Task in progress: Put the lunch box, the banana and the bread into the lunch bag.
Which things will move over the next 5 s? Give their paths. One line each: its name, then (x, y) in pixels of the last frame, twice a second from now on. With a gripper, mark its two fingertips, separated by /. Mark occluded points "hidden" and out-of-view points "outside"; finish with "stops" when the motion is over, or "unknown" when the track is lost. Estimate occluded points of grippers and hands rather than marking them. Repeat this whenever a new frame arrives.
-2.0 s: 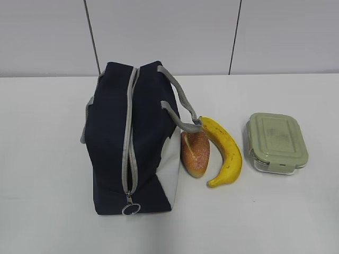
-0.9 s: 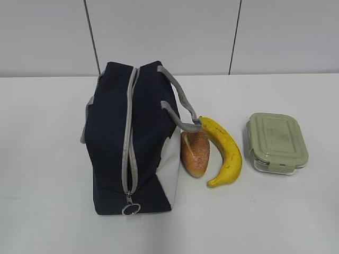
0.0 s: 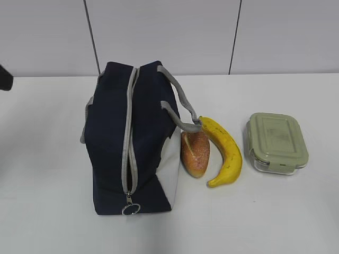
robot's left gripper: outside/(5, 87) (72, 84)/(85, 79) (92, 89)/(105, 84) (95, 95)/(115, 86) (108, 96)/(110, 95) (109, 95)/(109, 95) (110, 93)/(111, 93) (110, 95)/(110, 95) stops
robot's right gripper: outside outside outside outside outside outside outside outside outside outside (324, 150)/outside

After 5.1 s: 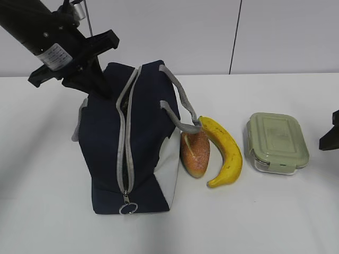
navy lunch bag: (129, 138) (129, 138) (129, 138) (129, 138) (129, 138) (129, 138) (129, 138) (129, 138) (134, 134) (143, 127) (147, 129)
green lidded lunch box: (277, 143) (277, 143) (277, 143) (277, 143) (277, 143) (274, 139) (264, 129) (254, 119) (228, 86) (188, 33) (180, 90)
yellow banana: (226, 151) (226, 151) (226, 151) (226, 151) (226, 151) (225, 151) (222, 152) (219, 152) stops
robot's left gripper: (109, 96)/(109, 96) (109, 96)/(109, 96) (109, 96)/(109, 96) (109, 96)/(109, 96) (109, 96)/(109, 96) (109, 96)/(109, 96) (109, 96)/(109, 96) (109, 96)/(109, 96) (120, 90)/(120, 90) (136, 77)/(136, 77) (136, 77)/(136, 77)
robot's right gripper: (322, 148)/outside (307, 138)/(327, 145) (305, 132)/(325, 139) (290, 126)/(314, 136) (280, 132)/(301, 143) (275, 137)/(294, 149) (272, 137)/(284, 147) (266, 127)/(275, 137) (262, 74)/(267, 87) (212, 21)/(216, 39) (197, 81)/(207, 92)

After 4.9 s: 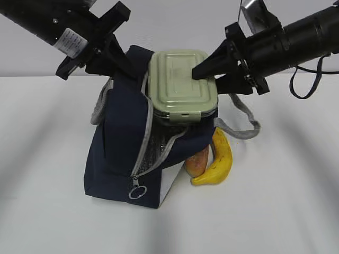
navy lunch bag: (147, 129) (146, 129) (142, 130) (137, 132) (133, 134) (126, 137) (121, 139) stops
green lidded lunch box: (182, 87) (165, 106) (146, 121) (137, 129) (132, 133) (127, 138) (123, 141) stops
robot's left gripper: (136, 77)/(136, 77) (136, 77)/(136, 77) (132, 80)/(132, 80) (132, 81)/(132, 81) (131, 82)/(131, 82) (124, 90)/(124, 90) (110, 101)/(110, 101) stops
robot's right gripper: (194, 75)/(203, 87) (171, 96)/(183, 105) (153, 114)/(165, 124) (141, 125)/(153, 134) (138, 127)/(153, 137) (133, 120)/(148, 131) (153, 80)/(173, 87) (231, 124)/(257, 123) (223, 142)/(249, 140) (213, 153)/(239, 151) (212, 154)/(228, 152)

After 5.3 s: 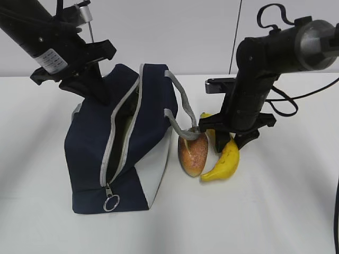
navy lunch bag: (121, 139) (123, 138) (125, 136) (128, 136) (131, 135) (130, 135) (128, 135) stops
green lidded lunch box: (122, 142) hidden hidden hidden (137, 142) (135, 143) (132, 145) (132, 145) (129, 146) stops
yellow banana: (224, 148) (211, 92) (167, 77) (157, 99) (163, 112) (152, 112) (141, 109) (136, 127) (135, 131) stops
robot's left gripper: (108, 102)/(108, 102) (108, 101)/(108, 101) (116, 96)/(116, 96) stops
robot's right gripper: (217, 150)/(232, 148) (220, 85)/(236, 84) (159, 67)/(174, 74) (155, 107)/(170, 111) (166, 112)/(180, 115) (151, 111)/(165, 116) (138, 106)/(153, 112) (130, 105)/(153, 114) (169, 81)/(195, 82) (209, 133)/(237, 132) (201, 163)/(227, 162)

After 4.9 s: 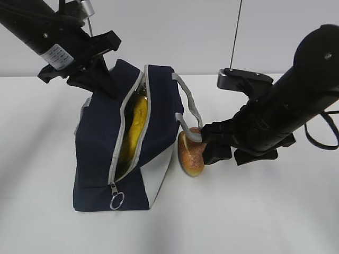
brown bread roll: (192, 152) (192, 152) (191, 151) (192, 151) (210, 151) (229, 117) (195, 68) (149, 90) (138, 105) (136, 111) (138, 110)
robot's right gripper: (207, 159)/(234, 158) (183, 166)/(212, 165) (174, 156)/(203, 156) (177, 158)/(199, 158) (202, 159)/(221, 161) (227, 140)/(246, 141) (191, 66)/(209, 74) (131, 94)/(151, 102) (132, 117)/(151, 125) (116, 111)/(141, 125) (139, 97)/(161, 110)

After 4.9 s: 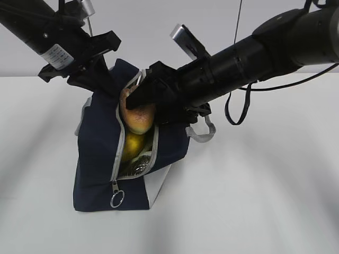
navy lunch bag: (128, 136) (128, 136) (127, 135) (127, 135) (131, 134) (141, 131) (159, 126) (177, 121) (175, 124) (172, 124) (172, 124)
yellow banana: (132, 137) (131, 138) (131, 138) (131, 138) (131, 138) hidden hidden hidden (178, 114) (174, 113) (174, 113)
brown bread roll: (138, 108) (138, 113) (138, 117) (138, 117) (142, 116) (152, 111) (167, 103) (183, 94) hidden hidden hidden
robot's left gripper: (116, 95)/(116, 95) (116, 95)/(116, 95) (116, 95)/(116, 95) (116, 95)/(116, 95) (117, 94)/(117, 94) (138, 82)/(138, 82) (171, 71)/(171, 71) (171, 73)/(171, 73) (163, 86)/(170, 83) (137, 71)/(157, 62) (122, 81)/(142, 75)
robot's right gripper: (131, 104)/(154, 117) (147, 93)/(169, 105) (172, 88)/(193, 98) (172, 103)/(189, 110) (172, 116)/(179, 119) (186, 98)/(186, 98) (215, 80)/(215, 80) (212, 91)/(212, 91) (199, 88)/(217, 91) (201, 78)/(224, 84) (212, 133)/(231, 128)

